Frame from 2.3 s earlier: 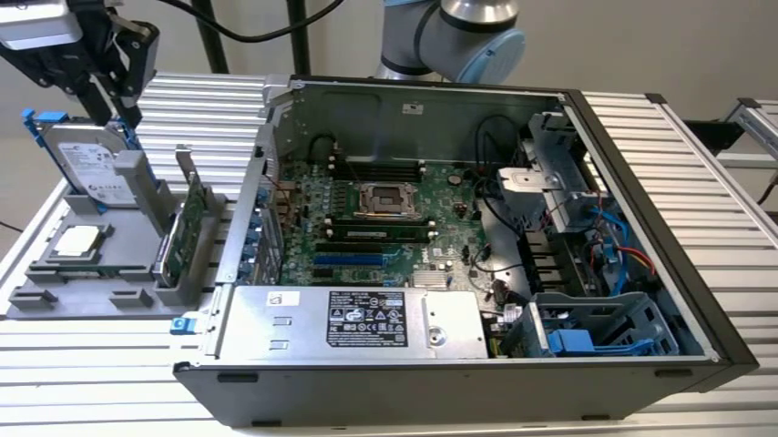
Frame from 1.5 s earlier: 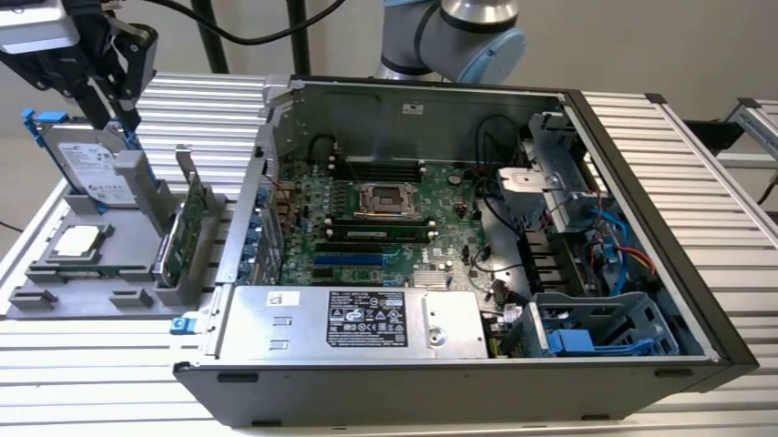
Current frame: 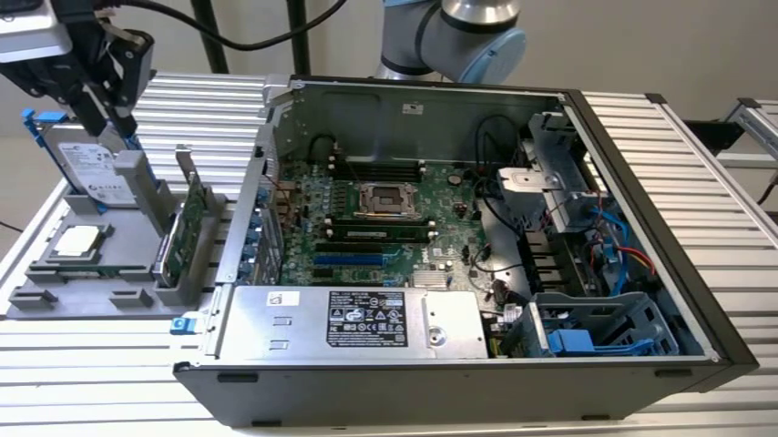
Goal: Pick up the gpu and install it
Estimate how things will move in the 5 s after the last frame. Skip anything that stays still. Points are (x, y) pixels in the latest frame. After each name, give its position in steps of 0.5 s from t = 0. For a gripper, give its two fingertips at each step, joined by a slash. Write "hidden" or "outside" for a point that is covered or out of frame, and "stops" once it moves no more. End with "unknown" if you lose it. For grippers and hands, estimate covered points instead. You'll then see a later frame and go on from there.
gripper: (155, 126)/(62, 120) (154, 129)/(59, 123) (152, 131)/(58, 125) (151, 133)/(56, 127) (151, 133)/(56, 127) (152, 134)/(57, 129) (153, 136)/(58, 130) (153, 137)/(59, 131) stops

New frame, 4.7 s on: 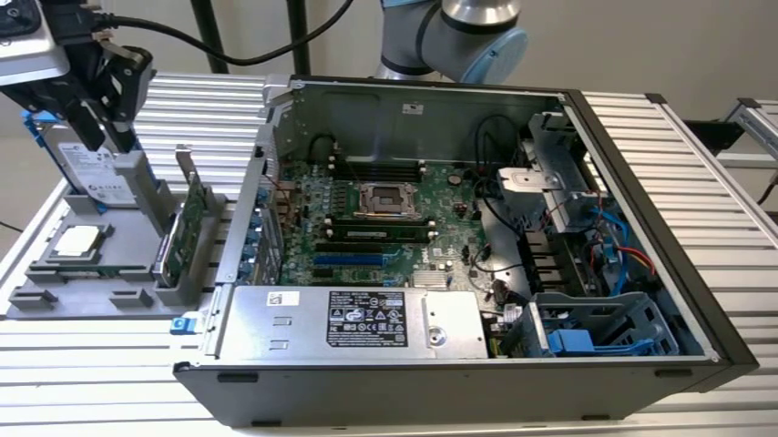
gripper: (154, 140)/(61, 134) (155, 143)/(62, 137) (157, 145)/(64, 139) (158, 147)/(66, 142) (158, 149)/(67, 144) (159, 151)/(68, 146) (160, 153)/(70, 148) (161, 155)/(71, 150) (162, 157)/(72, 151) stops

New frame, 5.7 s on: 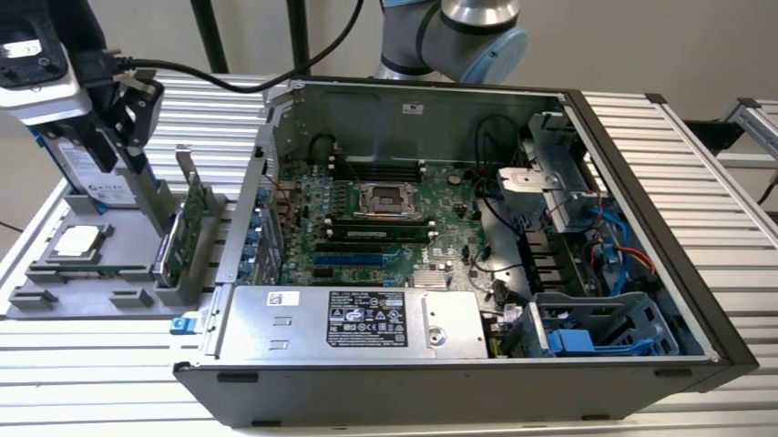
gripper: (165, 163)/(76, 157) (165, 164)/(77, 159) (166, 166)/(78, 161) (167, 168)/(80, 162) (167, 169)/(81, 164) (168, 171)/(82, 166) (169, 172)/(83, 167) (172, 174)/(87, 169) (174, 176)/(88, 171) stops

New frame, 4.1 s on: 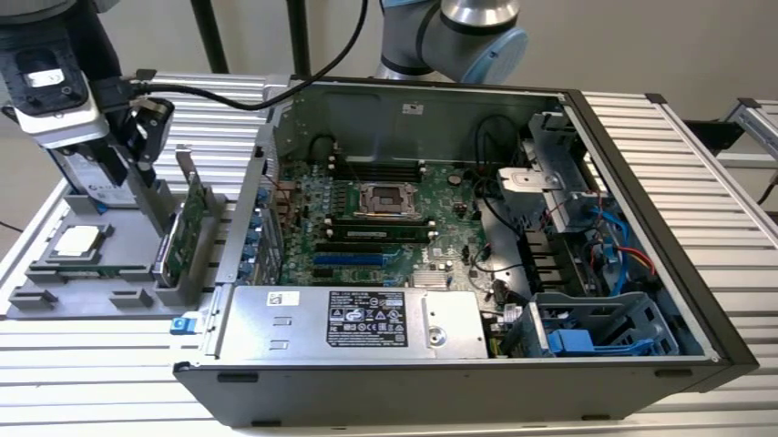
gripper: (174, 177)/(89, 172) (175, 178)/(90, 173) (178, 179)/(93, 174) (181, 180)/(97, 175) (183, 182)/(99, 177) (184, 184)/(100, 179) (185, 186)/(102, 182) (186, 188)/(104, 184) (187, 190)/(105, 186) stops

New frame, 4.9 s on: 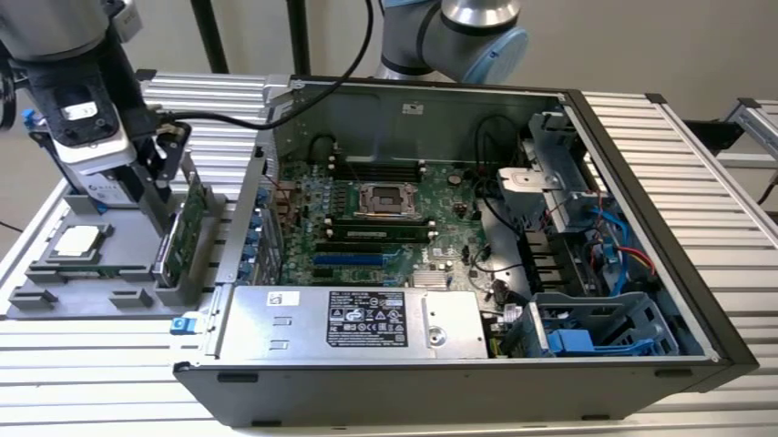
gripper: (189, 193)/(108, 189) (190, 194)/(109, 191) (191, 196)/(110, 193) (192, 198)/(112, 194) (194, 199)/(113, 196) (196, 200)/(116, 197) (197, 201)/(118, 198) stops

